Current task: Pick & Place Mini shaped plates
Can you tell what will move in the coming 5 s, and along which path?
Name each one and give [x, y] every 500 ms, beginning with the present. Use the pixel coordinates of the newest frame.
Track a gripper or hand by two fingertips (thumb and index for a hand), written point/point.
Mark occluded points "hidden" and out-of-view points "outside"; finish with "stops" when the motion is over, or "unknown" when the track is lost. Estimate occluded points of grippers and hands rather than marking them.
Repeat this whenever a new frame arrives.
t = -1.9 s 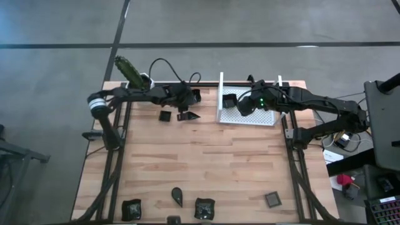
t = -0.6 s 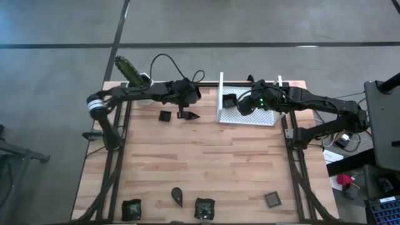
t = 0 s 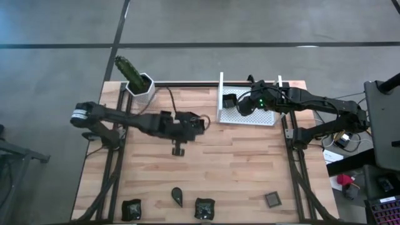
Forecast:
black wavy rectangular dish: [196, 127] [208, 139] [214, 146] [215, 147] [216, 148] [216, 148] [216, 148] [216, 148] [216, 148] [217, 146] [221, 140]
robot's left gripper: [191, 135]/[191, 135] [203, 148]/[203, 148] [209, 153]/[209, 153] [210, 155]/[210, 156] [213, 153]/[212, 156] [206, 142]/[206, 145] [194, 122]/[194, 125] [183, 116]/[184, 120] stops
robot's right gripper: [247, 98]/[247, 98] [247, 98]/[247, 98] [247, 99]/[247, 98] [247, 99]/[247, 98] [247, 98]/[247, 98] [244, 105]/[244, 105] [230, 129]/[230, 129] [228, 136]/[228, 135] [220, 141]/[221, 137] [216, 142]/[216, 140] [218, 143]/[218, 143]

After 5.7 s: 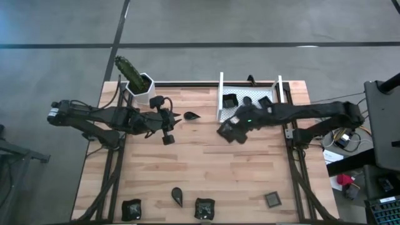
black wavy rectangular dish: [227, 131] [235, 105] [234, 97] [230, 99] stops
robot's right gripper: [234, 126]/[234, 126] [251, 100]/[251, 100] [239, 98]/[239, 98] [234, 101]/[234, 101] [234, 100]/[235, 100] [234, 97]/[236, 97] [237, 114]/[237, 114] [253, 163]/[253, 163] [264, 175]/[264, 175] [268, 183]/[266, 179] [273, 193]/[271, 189]

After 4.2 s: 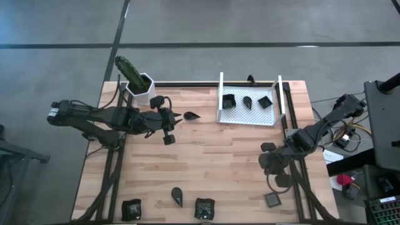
small dark square plate: [273, 199] [273, 199] [273, 199] [273, 199] [273, 199] [273, 199] [271, 206] [268, 202] [263, 173] [260, 139] [262, 123]
robot's right gripper: [266, 175]/[266, 174] [269, 190]/[267, 186] [273, 192]/[271, 189] [273, 194]/[271, 191] [274, 194]/[271, 191] [273, 196]/[270, 193] [265, 204]/[265, 204] [266, 205]/[266, 205] [257, 167]/[257, 167] [260, 125]/[260, 125] [264, 98]/[264, 98]

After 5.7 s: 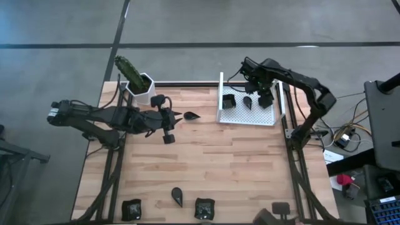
human hand: outside [292, 223]/[296, 216] [289, 221]/[293, 213] [287, 219]/[290, 212] [286, 217]/[289, 210] [286, 217]/[289, 209] outside outside outside outside outside
robot's left gripper: [181, 113]/[182, 117] [181, 111]/[182, 114] [181, 109]/[182, 113] [181, 109]/[182, 113] [181, 109]/[182, 112] [181, 109]/[182, 112] [180, 110]/[181, 113] [181, 116]/[182, 120] [188, 120]/[188, 123] [189, 116]/[190, 119] [190, 117]/[190, 120]
robot's right gripper: [262, 93]/[262, 93] [264, 94]/[264, 94] [264, 96]/[264, 96] [263, 98]/[263, 98] [263, 98]/[262, 98] [263, 99]/[262, 96] [258, 91]/[258, 91] [254, 93]/[254, 93] [250, 98]/[251, 98] stops

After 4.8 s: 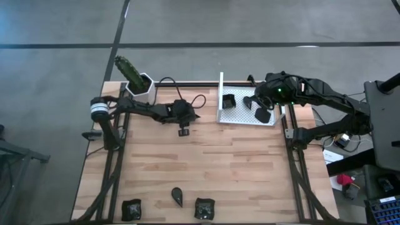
black teardrop dish: [191, 116] [198, 122] [205, 128] [211, 136] [217, 146] [221, 154] stops
robot's left gripper: [190, 117]/[190, 120] [189, 118]/[190, 120] [197, 126]/[197, 126] [211, 144]/[211, 144] [218, 157]/[218, 157] [218, 158]/[217, 159] [220, 146]/[219, 148] [205, 124]/[205, 127] [187, 118]/[188, 121] stops
robot's right gripper: [250, 99]/[250, 99] [250, 99]/[250, 99] [250, 99]/[250, 99] [250, 99]/[250, 99] [250, 99]/[250, 99] [250, 99]/[250, 99] [249, 102]/[249, 102] [235, 128]/[235, 128] [229, 141]/[229, 140] [222, 146]/[223, 143] [217, 150]/[218, 148]

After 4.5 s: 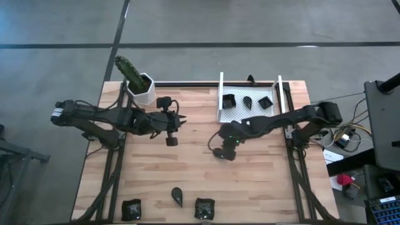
black teardrop dish: [221, 154] [221, 154] [221, 154] [221, 153] [225, 148] [237, 125] [247, 106] [248, 103] stops
robot's left gripper: [186, 117]/[186, 120] [185, 117]/[186, 120] [186, 118]/[186, 121] [186, 118]/[186, 121] [186, 118]/[186, 121] [185, 118]/[186, 121] [186, 118]/[186, 121] [185, 118]/[186, 121] [185, 118]/[186, 121] [183, 118]/[184, 121] [169, 120]/[170, 122]
robot's right gripper: [222, 146]/[223, 143] [217, 150]/[218, 148] [219, 151]/[220, 148] [220, 150]/[220, 150] [220, 149]/[220, 148] [239, 124]/[239, 124] [251, 103]/[251, 103] [252, 100]/[252, 100] [250, 99]/[251, 99] [247, 96]/[251, 96] [242, 93]/[242, 93]

